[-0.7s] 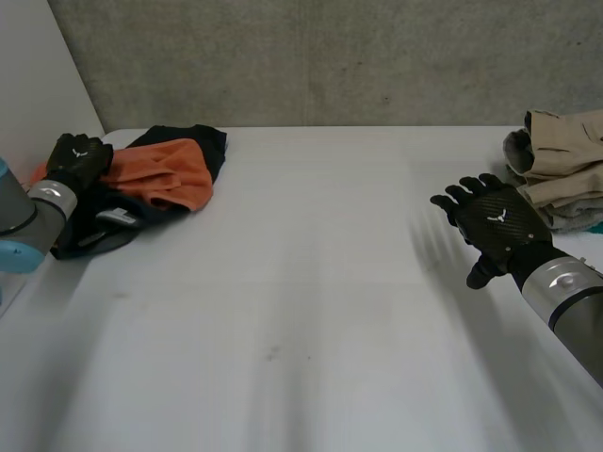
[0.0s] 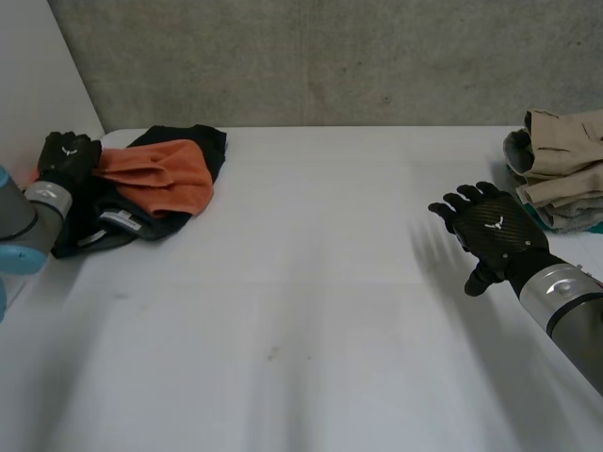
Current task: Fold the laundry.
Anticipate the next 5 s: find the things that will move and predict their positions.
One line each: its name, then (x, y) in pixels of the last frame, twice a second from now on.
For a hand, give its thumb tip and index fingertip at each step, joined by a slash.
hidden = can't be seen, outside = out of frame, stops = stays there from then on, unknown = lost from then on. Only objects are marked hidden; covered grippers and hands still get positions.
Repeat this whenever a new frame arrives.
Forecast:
orange towel: (138, 175) (240, 145) (295, 277) (289, 274) (293, 269) (318, 293) (330, 306) (332, 305) (333, 305) (332, 303) (344, 286)
left robot hand: (89, 177)/(93, 167) (255, 110)/(261, 87) (348, 256)/(381, 178) (241, 229)/(268, 172) (209, 207)/(222, 183) (248, 313)/(280, 268) (203, 329)/(234, 264) (165, 325)/(180, 280) (175, 328)/(187, 295) (191, 287)/(207, 237) (225, 277)/(235, 251)
right robot hand: (470, 292)/(431, 207) (482, 270)/(445, 180) (471, 278)/(437, 188) (374, 336)/(337, 249) (348, 294)/(332, 254) (435, 261)/(417, 208) (503, 280)/(462, 207) (503, 315)/(454, 244) (488, 309)/(452, 258) (493, 256)/(474, 232) (505, 213)/(490, 192)

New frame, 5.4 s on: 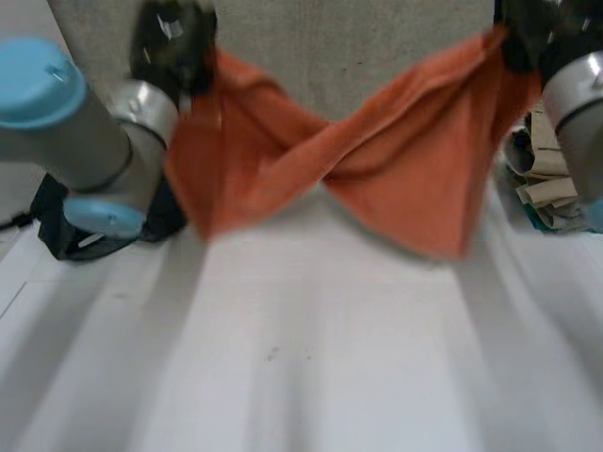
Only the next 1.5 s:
orange towel: (351, 149) (311, 127) (320, 301) (319, 298)
left robot hand: (204, 83)/(211, 60) (158, 43)/(168, 23) (226, 223)/(235, 176) (204, 327)/(222, 273)
right robot hand: (513, 60)/(501, 32) (528, 45)/(514, 15) (461, 228)/(445, 207) (464, 237)/(449, 215)

